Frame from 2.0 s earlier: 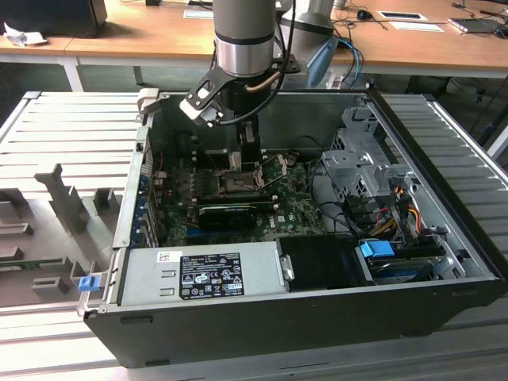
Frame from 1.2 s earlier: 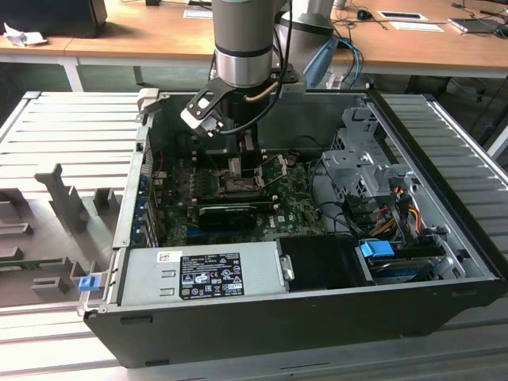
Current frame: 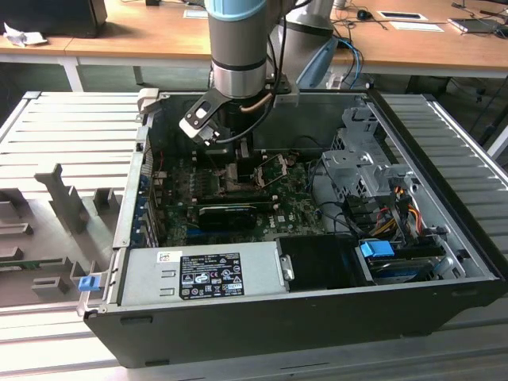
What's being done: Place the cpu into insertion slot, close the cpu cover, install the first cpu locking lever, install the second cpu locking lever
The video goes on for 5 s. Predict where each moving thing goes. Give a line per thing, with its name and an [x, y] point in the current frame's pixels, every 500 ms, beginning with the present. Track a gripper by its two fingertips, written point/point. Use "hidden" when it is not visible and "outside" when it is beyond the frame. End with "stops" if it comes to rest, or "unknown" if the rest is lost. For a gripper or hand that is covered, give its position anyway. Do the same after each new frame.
gripper: [247, 191]/[244, 174] [247, 195]/[244, 177] [246, 195]/[244, 178] [246, 197]/[244, 180] [245, 197]/[243, 180] [245, 197]/[243, 180] [245, 198]/[243, 182] stops

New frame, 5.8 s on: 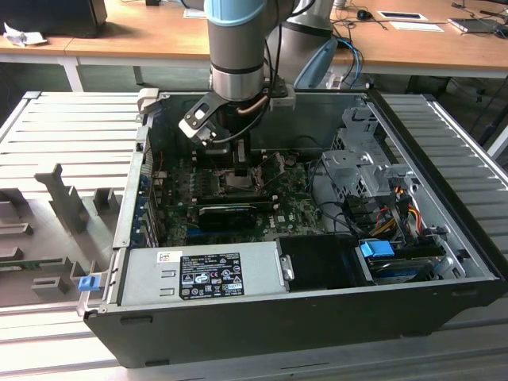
gripper: [244, 184]/[244, 184] [246, 183]/[246, 183] [248, 183]/[248, 183] [248, 181]/[248, 181] [248, 176]/[248, 176] [248, 172]/[248, 171] [248, 167]/[248, 167] [250, 166]/[250, 165] [252, 164]/[252, 164] [256, 162]/[256, 162] [265, 162]/[265, 162]

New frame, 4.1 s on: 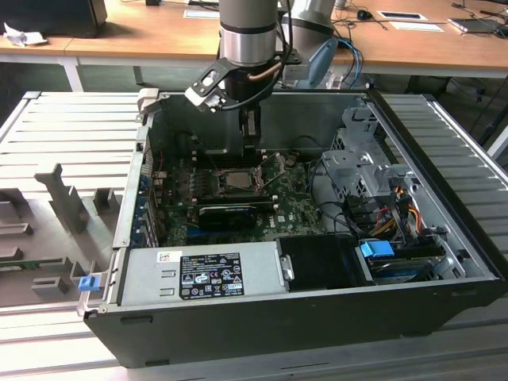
gripper: [252, 164]/[252, 163] [258, 162]/[258, 162] [266, 162]/[265, 162] [269, 161]/[269, 161] [271, 161]/[271, 161] [273, 161]/[273, 161] [275, 160]/[275, 160] [278, 160]/[278, 160] [282, 160]/[282, 160] stops

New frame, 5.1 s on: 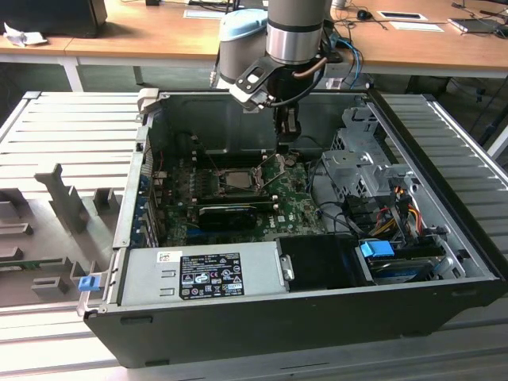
gripper: [286, 159]/[286, 159] [287, 159]/[287, 159] [289, 159]/[289, 158] [290, 158]/[289, 158] [291, 158]/[291, 158] [293, 157]/[293, 157] [295, 157]/[294, 157] [296, 157]/[296, 157] [298, 157]/[298, 157] [298, 162]/[298, 161] [297, 167]/[297, 167]

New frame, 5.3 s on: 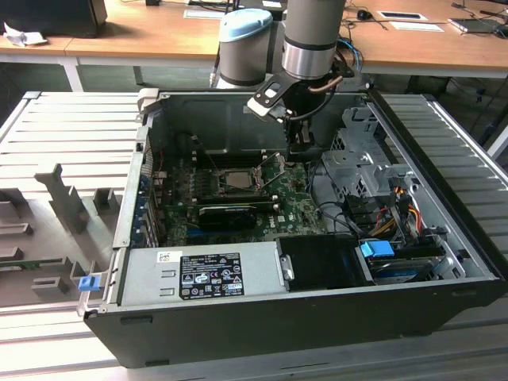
metal CPU socket cover: [271, 170] [270, 169] [269, 169] [267, 168] [264, 167] [264, 167] [262, 167] stops
gripper: [297, 167]/[297, 167] [297, 169]/[297, 169] [291, 170]/[290, 170] [287, 171]/[287, 170] [283, 171]/[283, 171] [281, 171]/[280, 171] [279, 171]/[279, 171] [279, 171]/[279, 171] [277, 171]/[277, 171] [275, 172]/[275, 171] [272, 172]/[272, 172]

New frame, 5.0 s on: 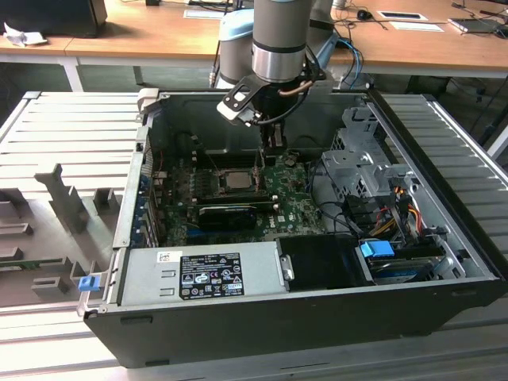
metal CPU socket cover: [259, 167] [246, 173] [240, 178] stops
gripper: [272, 172]/[272, 172] [270, 172]/[270, 172] [265, 173]/[265, 173] [260, 177]/[260, 177] [252, 178]/[252, 178] [248, 179]/[248, 179] [246, 179]/[246, 179] [245, 177]/[245, 177] [246, 172]/[246, 172] [246, 164]/[246, 164] [246, 162]/[246, 161]

